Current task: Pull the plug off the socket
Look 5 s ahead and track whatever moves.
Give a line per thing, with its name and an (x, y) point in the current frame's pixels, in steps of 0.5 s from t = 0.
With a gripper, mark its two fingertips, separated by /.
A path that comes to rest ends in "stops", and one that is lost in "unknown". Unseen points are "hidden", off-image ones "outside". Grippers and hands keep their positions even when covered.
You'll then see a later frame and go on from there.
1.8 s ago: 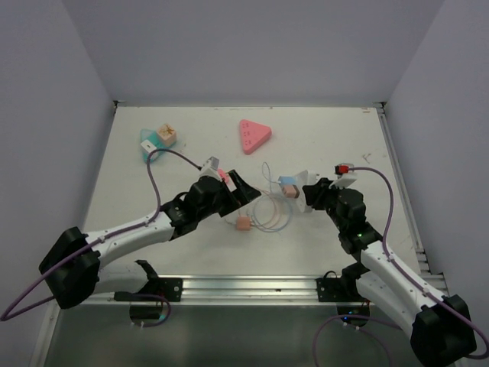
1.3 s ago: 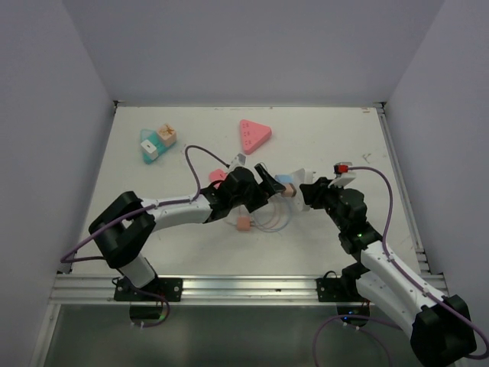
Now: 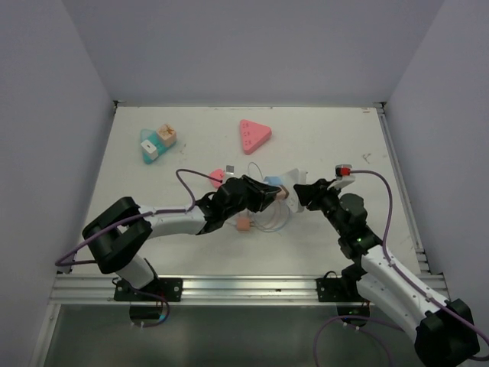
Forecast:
white triangular socket: (295, 189) (309, 190) (312, 190) (308, 191) (302, 192) (296, 193) (292, 193) (290, 194) (288, 194) (287, 195) (282, 193)
pink and brown plug: (281, 193) (271, 196) (258, 199) (246, 210) (243, 213) stops
blue plug: (272, 182) (292, 183) (297, 183) (292, 186) (285, 189) (280, 191) (276, 193) (273, 196) hidden hidden hidden
robot's left gripper: (277, 194)/(279, 189) (267, 199)/(269, 193) (256, 201)/(259, 196) (239, 213)/(250, 206) (235, 209)/(253, 198) (255, 201)/(269, 186) (262, 199)/(277, 185) (255, 188)/(277, 190) (262, 186)/(281, 194) (268, 192)/(277, 196) (261, 188)/(270, 193)
robot's right gripper: (297, 184)/(304, 184) (304, 183)/(311, 184) (316, 184)/(323, 186) (310, 185)/(317, 186) (305, 187)/(312, 187) (297, 187)/(303, 186) (295, 188)/(301, 187) (293, 189)/(299, 187) (291, 189)/(297, 188) (290, 189)/(296, 188) (289, 186)/(295, 184)

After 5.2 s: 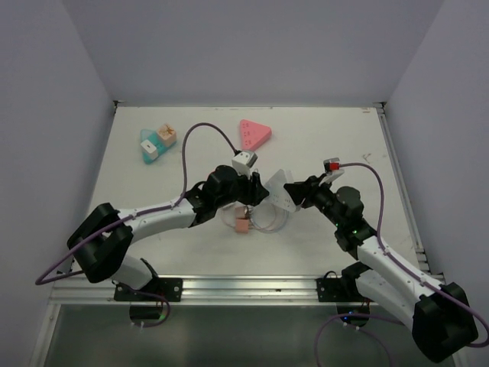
white triangular socket: (280, 192) (277, 194) (278, 194) (277, 186) (278, 182) (291, 178) (304, 168) (296, 163) (277, 154) stops
blue plug: hidden (258, 196) hidden (259, 190) (260, 189) (253, 189) (252, 211) (250, 219) stops
robot's left gripper: (258, 188)/(267, 192) (252, 192)/(262, 195) (254, 192)/(264, 195) (254, 187)/(264, 190) (255, 184)/(264, 187) (248, 183)/(258, 186) (249, 208)/(258, 211) (241, 208)/(262, 215) (214, 189)/(238, 192) (191, 193)/(216, 192) (189, 194)/(214, 193)
robot's right gripper: (287, 184)/(293, 182) (285, 186)/(290, 185) (283, 186)/(289, 184) (276, 193)/(289, 190) (276, 190)/(282, 188) (291, 187)/(298, 186) (302, 177)/(309, 177) (293, 168)/(299, 170) (274, 154)/(279, 157) (273, 151)/(278, 156) (278, 154)/(289, 162)

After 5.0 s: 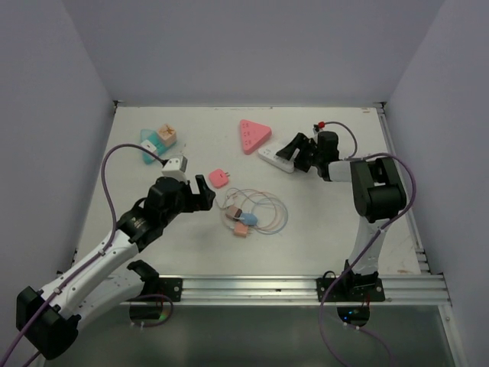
white triangular socket: (277, 155) (272, 156) (267, 156) stops
teal triangular socket: (154, 144) (154, 144) (154, 144) (154, 144) (154, 144) (154, 144) (154, 145) (161, 149) (167, 153) stops
white plug: (149, 148) (149, 148) (149, 148) hidden hidden (149, 148) (149, 148) (159, 153) (169, 157) stops
beige cube plug: (167, 135) (167, 135) (167, 135) (167, 135) (167, 135) (167, 135) (167, 135) (171, 136) (180, 138) stops
robot's left gripper: (189, 194)/(214, 193) (188, 193)/(213, 193) (188, 194)/(213, 194) (180, 187)/(205, 182) (151, 148)/(172, 135) (134, 145)/(150, 131) (134, 148)/(146, 136) (147, 148)/(156, 138) (155, 158)/(163, 146) (155, 157)/(162, 146) (161, 150)/(166, 142)
robot's right gripper: (278, 154)/(289, 162) (288, 155)/(297, 159) (276, 149)/(282, 152) (279, 142)/(290, 147) (285, 145)/(305, 148) (281, 154)/(302, 152) (278, 157)/(298, 153) stops

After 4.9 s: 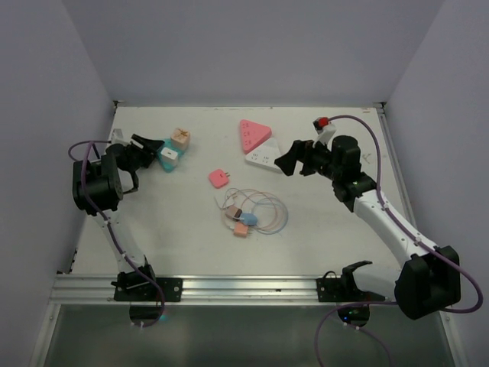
teal triangular socket: (168, 153) (172, 152) (183, 160) (193, 168) (199, 175) (199, 180) (197, 180) (200, 178) (182, 172) (190, 171) (195, 172)
white plug: (170, 157) (173, 157) (191, 167) (205, 178) (211, 189) (212, 193) (210, 193) (213, 191) (241, 204) (266, 203) (266, 205)
beige cube plug: (180, 138) (186, 139) (197, 147) (210, 156) (216, 164) hidden hidden hidden (197, 161) (211, 163) (218, 167)
robot's left gripper: (158, 151)/(164, 142) (165, 150)/(168, 144) (171, 155)/(175, 151) (184, 161)/(189, 159) (193, 172)/(199, 171) (194, 174)/(200, 174) (192, 173)/(199, 173) (193, 170)/(200, 170) (172, 163)/(181, 162) (183, 162)/(191, 162) (191, 164)/(199, 165)
robot's right gripper: (276, 161)/(296, 156) (275, 162)/(294, 157) (253, 182)/(269, 170) (231, 200)/(245, 183) (215, 201)/(227, 180) (206, 203)/(215, 186) (211, 200)/(215, 192) (216, 199)/(220, 191) (239, 211)/(243, 203) (263, 201)/(269, 198) (256, 205)/(269, 202)

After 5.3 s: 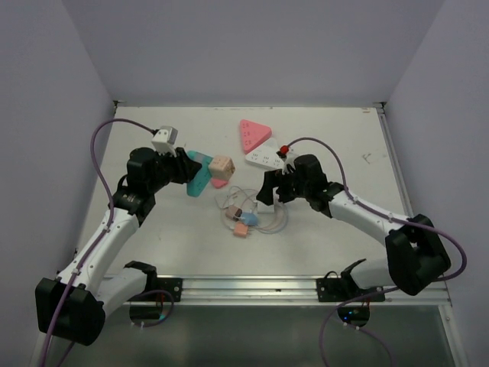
teal triangular socket: (198, 173) (200, 174) (201, 175) (202, 177) (205, 179) (207, 181) (209, 179) (210, 178) (211, 179) (214, 183) (214, 184)
beige cube plug: (222, 168) (223, 171) (224, 174) (224, 176) (228, 179) (231, 182) (232, 181) (233, 180) stops
robot's left gripper: (193, 163)/(201, 164) (197, 164)/(204, 165) (198, 165)/(205, 167) (198, 166)/(205, 168) (199, 167)/(206, 169) (199, 169)/(206, 171) (197, 168)/(205, 169) (203, 164)/(210, 166) (204, 167)/(213, 169) (203, 174)/(216, 174) (208, 183)/(221, 182)
robot's right gripper: (257, 197)/(275, 191) (229, 181)/(247, 163) (218, 185)/(233, 165) (222, 184)/(232, 171) (227, 188)/(238, 176) (230, 191)/(241, 180) (230, 189)/(241, 179) (232, 186)/(243, 176) stops

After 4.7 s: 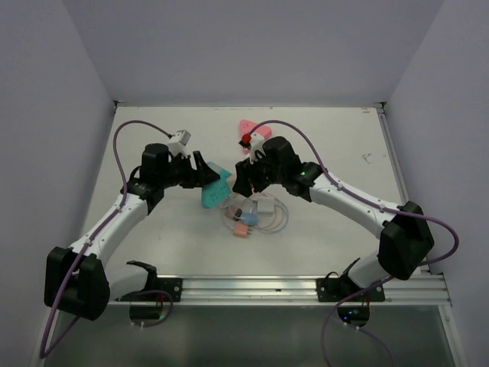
teal triangular socket: (215, 184) (213, 184) (212, 183) (196, 174) (168, 175) (182, 174) (198, 166) (210, 149) (214, 140) stops
beige cube plug: (237, 182) (235, 182) (235, 182) (239, 182) (255, 193) (263, 207) (270, 224) (274, 233) stops
robot's left gripper: (205, 177)/(219, 176) (213, 186)/(220, 185) (212, 185)/(218, 185) (199, 176)/(207, 176) (162, 174)/(171, 172) (178, 176)/(187, 175) (195, 173)/(202, 171) (208, 146)/(214, 144) (214, 137)/(219, 134) (203, 143)/(213, 137) (172, 159)/(188, 147)
robot's right gripper: (234, 188)/(246, 179) (233, 187)/(244, 178) (232, 188)/(244, 179) (233, 186)/(244, 176) (249, 199)/(261, 189) (258, 213)/(271, 205) (258, 219)/(274, 209) (259, 215)/(278, 203) (261, 213)/(281, 200) (262, 213)/(282, 201) (274, 190)/(299, 181)

